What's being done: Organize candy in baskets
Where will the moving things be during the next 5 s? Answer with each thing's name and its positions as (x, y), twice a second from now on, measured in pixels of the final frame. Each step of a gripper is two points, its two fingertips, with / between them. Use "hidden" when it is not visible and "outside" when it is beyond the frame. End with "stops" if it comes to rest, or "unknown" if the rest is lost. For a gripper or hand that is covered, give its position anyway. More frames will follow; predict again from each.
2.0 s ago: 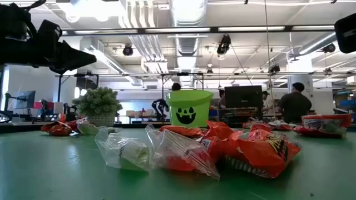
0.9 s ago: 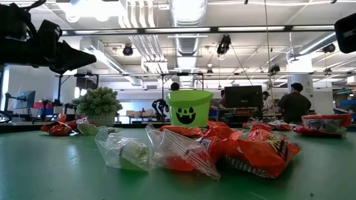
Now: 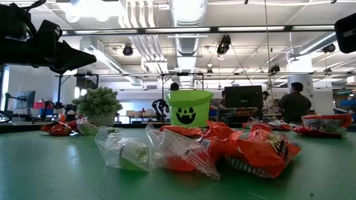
robot's left gripper: (96, 61)/(96, 59) (96, 61)/(96, 59) (96, 61)/(96, 59) (96, 61)/(96, 59) (96, 61)/(96, 59) (97, 61)/(96, 59) (97, 51)/(96, 47) (97, 54)/(97, 49) (97, 49)/(97, 44) (97, 50)/(97, 44) (98, 54)/(98, 49)
robot's right gripper: outside outside outside outside outside/(314, 10) (300, 24)/(297, 34) stops

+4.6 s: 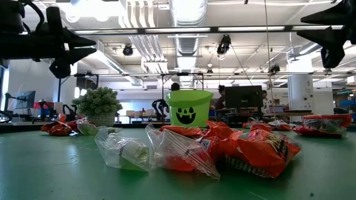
robot's left gripper: (97, 50)/(97, 45) (97, 53)/(98, 48) (92, 19)/(92, 14) outside (91, 1)/outside (90, 5)/(90, 0) stops
robot's right gripper: (300, 24)/(297, 33) (297, 17)/(294, 27) outside/(294, 1) outside outside outside outside outside outside (260, 23)/(265, 30) (272, 54)/(280, 58)

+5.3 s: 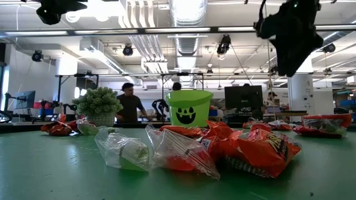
orange candy packet: (327, 122) (327, 122) (329, 123) (327, 122) (290, 108) (243, 90) (210, 77) (197, 72) (190, 82) (185, 89) hidden
robot's right gripper: (283, 75)/(290, 77) (307, 103)/(313, 99) (326, 116)/(332, 112) (331, 123)/(334, 120) (319, 113)/(320, 113) (255, 86)/(256, 87) (205, 77)/(205, 78) (196, 72)/(197, 73) (190, 84)/(191, 85) (184, 74)/(189, 78) (187, 28)/(191, 35)

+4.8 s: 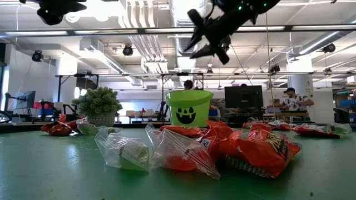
robot's left gripper: (89, 9)/(88, 2) (80, 31)/(78, 22) (79, 58)/(79, 52) (83, 70)/(83, 64) (83, 76)/(81, 70) (82, 89)/(81, 83) (106, 70)/(104, 61) (97, 84)/(95, 76) (93, 105)/(92, 100) (87, 119)/(85, 117) (81, 131)/(80, 131)
robot's right gripper: (184, 47)/(189, 54) (196, 13)/(200, 22) (198, 20)/(202, 27) (198, 20)/(202, 28) (200, 24)/(204, 31) (201, 25)/(205, 33) (200, 23)/(205, 31) (200, 23)/(205, 31) (201, 23)/(205, 31) (204, 27)/(209, 35) (204, 27)/(209, 34)

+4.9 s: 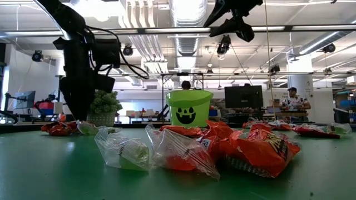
red candy packet: (70, 127) (68, 102) (67, 78) hidden hidden hidden hidden hidden hidden hidden hidden
robot's left gripper: (82, 129)/(81, 129) (80, 129)/(80, 129) (89, 88)/(89, 88) (48, 41)/(48, 40) outside outside outside (40, 13)/outside outside outside outside
robot's right gripper: (204, 27)/(209, 34) (204, 27)/(209, 34) (204, 27)/(209, 34) (204, 27)/(209, 34) (204, 27)/(209, 34) (204, 27)/(209, 34) (204, 27)/(209, 34) (203, 15)/(207, 25) (205, 16)/(209, 30) (211, 36)/(216, 50) (229, 65)/(233, 78)

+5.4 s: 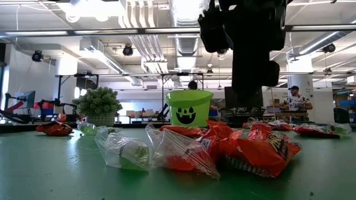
orange candy in clear wrapper: (268, 142) (269, 142) (269, 142) (269, 130) (263, 72) hidden hidden hidden hidden hidden hidden
robot's right gripper: (238, 82)/(241, 94) (255, 109)/(257, 121) (252, 125)/(255, 135) (255, 135)/(256, 137) (251, 80)/(251, 80) outside outside outside outside outside/(352, 0) (264, 22)/(266, 24)

